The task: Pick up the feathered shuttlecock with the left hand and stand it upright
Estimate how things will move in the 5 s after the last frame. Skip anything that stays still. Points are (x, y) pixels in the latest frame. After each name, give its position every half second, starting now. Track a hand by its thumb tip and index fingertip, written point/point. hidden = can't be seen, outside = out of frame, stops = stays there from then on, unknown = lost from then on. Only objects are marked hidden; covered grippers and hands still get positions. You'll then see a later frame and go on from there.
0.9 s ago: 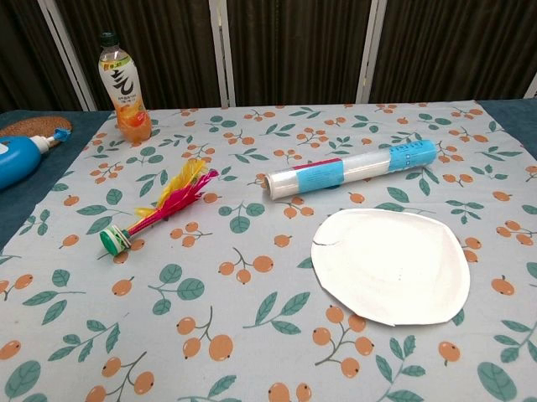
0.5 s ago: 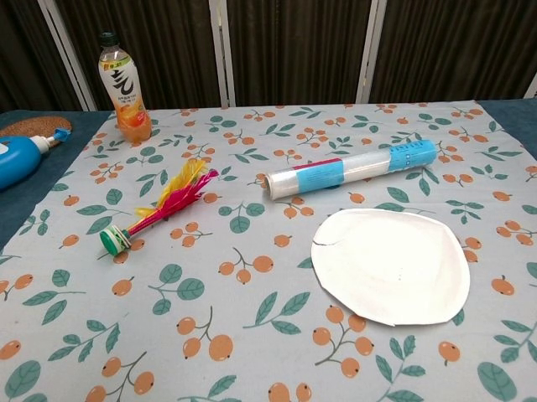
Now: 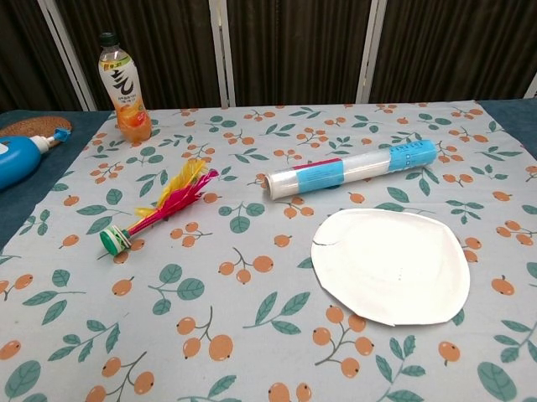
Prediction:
feathered shuttlecock: (163, 204) (163, 204) (163, 204) (163, 204) (163, 204) (163, 204) (163, 205) (164, 206) (176, 190) (193, 159) (170, 150)
left robot hand: outside outside (16, 163)/(33, 124) (119, 178)/(125, 154) (168, 178)/(169, 156) (180, 188)/(182, 164) (186, 193)/(187, 169) (187, 192)/(189, 174) (195, 172)/(198, 155) (198, 140)/(199, 119) (162, 134)/(161, 101)

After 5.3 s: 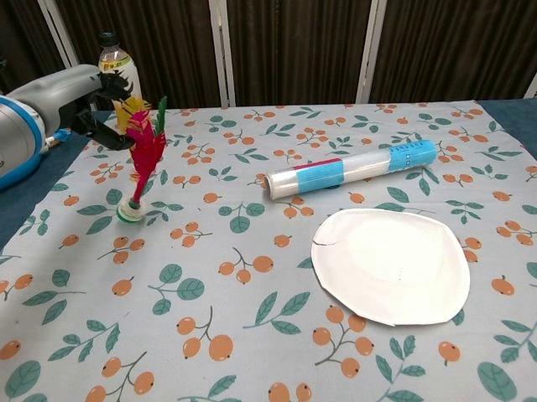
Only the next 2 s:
feathered shuttlecock: (142, 156) (148, 155) (139, 165) (125, 168) (121, 168)
left robot hand: (133, 142)/(129, 100) (130, 143)/(127, 99) (123, 160)/(133, 103) (98, 153)/(105, 68) outside

